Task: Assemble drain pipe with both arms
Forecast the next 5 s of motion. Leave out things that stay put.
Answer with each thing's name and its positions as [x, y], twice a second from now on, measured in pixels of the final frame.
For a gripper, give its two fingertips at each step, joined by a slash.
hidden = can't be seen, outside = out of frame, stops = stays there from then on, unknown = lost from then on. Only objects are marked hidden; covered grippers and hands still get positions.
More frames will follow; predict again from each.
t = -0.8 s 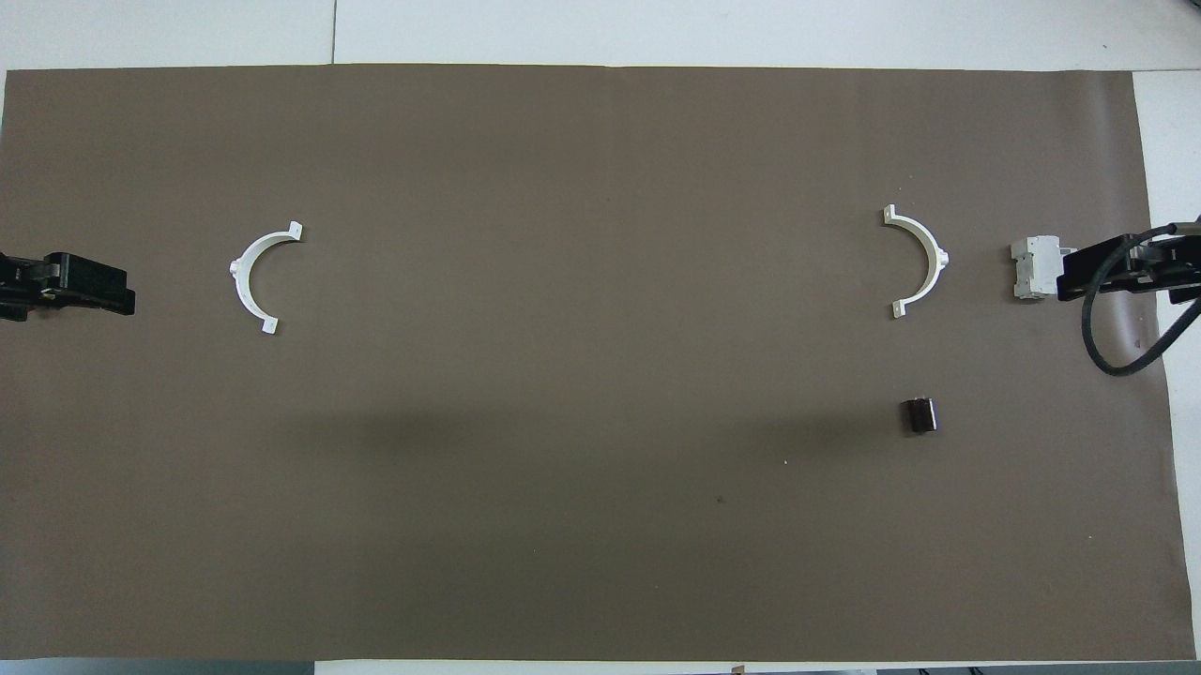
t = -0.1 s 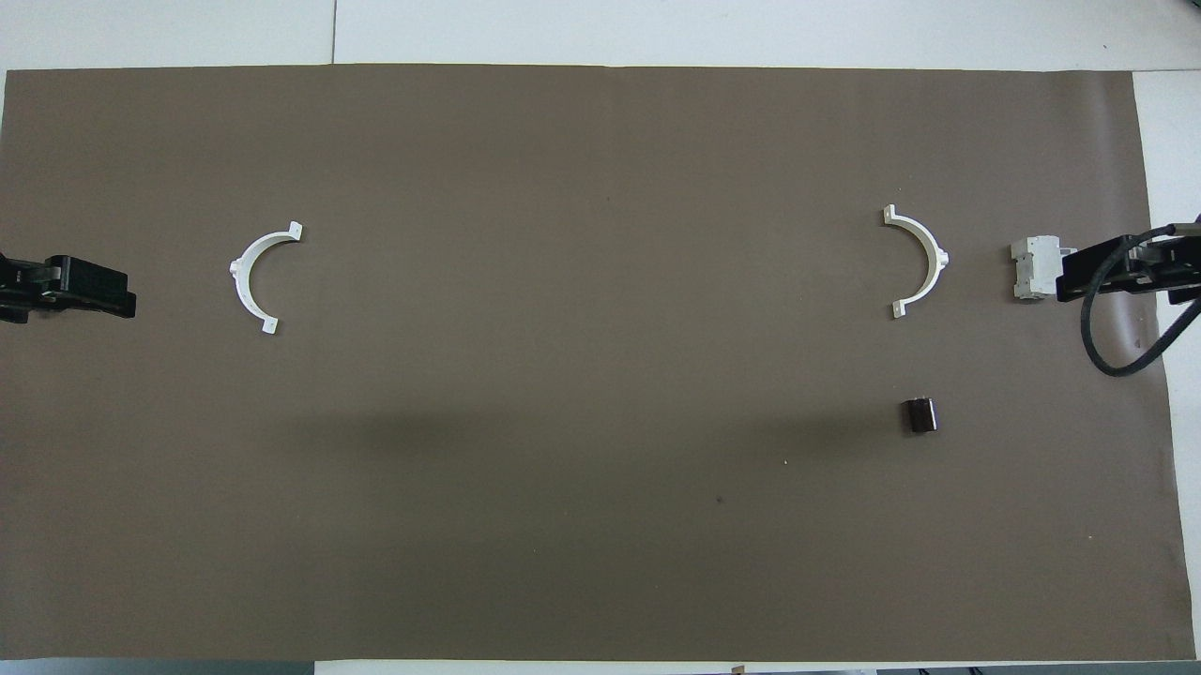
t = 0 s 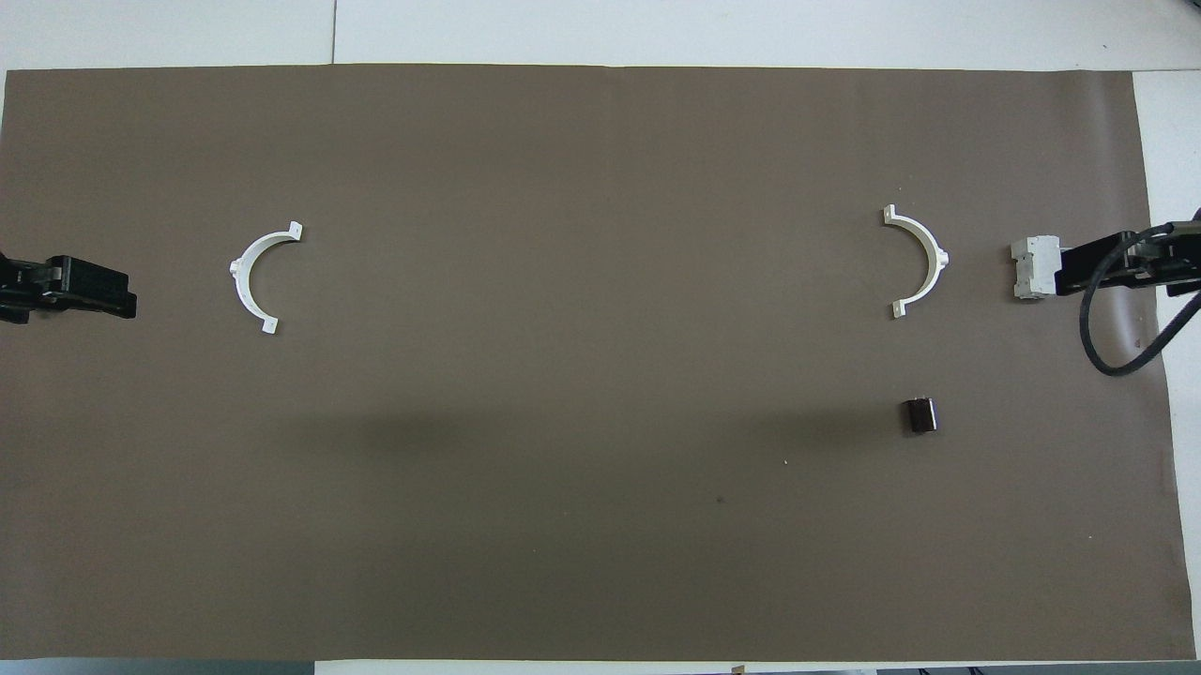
white half-ring pipe clamp: [916, 261] [916, 261] [916, 261] [916, 261] [905, 254] [883, 242] [741, 250] [618, 261] [605, 276] [598, 284] [597, 285]
robot's left gripper: [123, 305]/[21, 311] [124, 307]/[23, 313] [125, 308]/[24, 314] [125, 308]/[23, 314] [126, 308]/[24, 314] [123, 296]/[22, 302] [197, 259]/[114, 255] [244, 267]/[178, 250] [262, 275]/[203, 255] [250, 272]/[232, 265] [254, 263]/[239, 259]
robot's right gripper: [1168, 278]/[1064, 278] [1068, 238]/[987, 238] [987, 260]/[924, 265] [963, 260]/[918, 266] [949, 261]/[925, 264] [927, 240]/[914, 243] [724, 244]/[709, 245] [650, 259]/[636, 260] [631, 277]/[617, 278] [648, 270]/[597, 273] [847, 216]/[760, 209]

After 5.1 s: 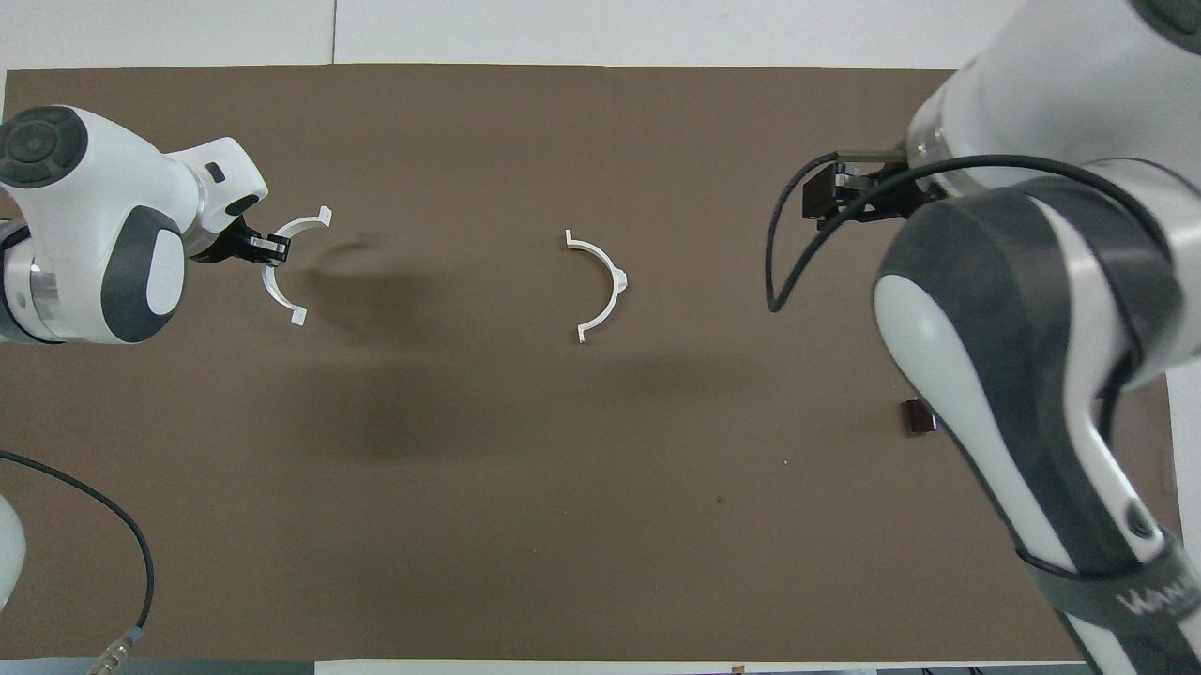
white half-ring pipe clamp: [297, 266] [375, 260] [495, 263] [511, 257] [537, 282] stops
robot's left gripper: [268, 257]/[253, 254] [386, 263]/[370, 263] [482, 271]/[467, 273] [507, 273]/[493, 275] [521, 290]/[507, 291] [525, 286]/[511, 287] [527, 288]/[513, 289] [544, 283]/[497, 287] [457, 252]/[386, 260] [268, 260]/[185, 273] [114, 272]/[11, 279]
robot's right gripper: [921, 225]/[824, 219] [1030, 293]/[927, 293] [1062, 291]/[961, 289] [1088, 299]/[985, 295] [1109, 285]/[1003, 280] [1191, 292]/[1084, 286] stops

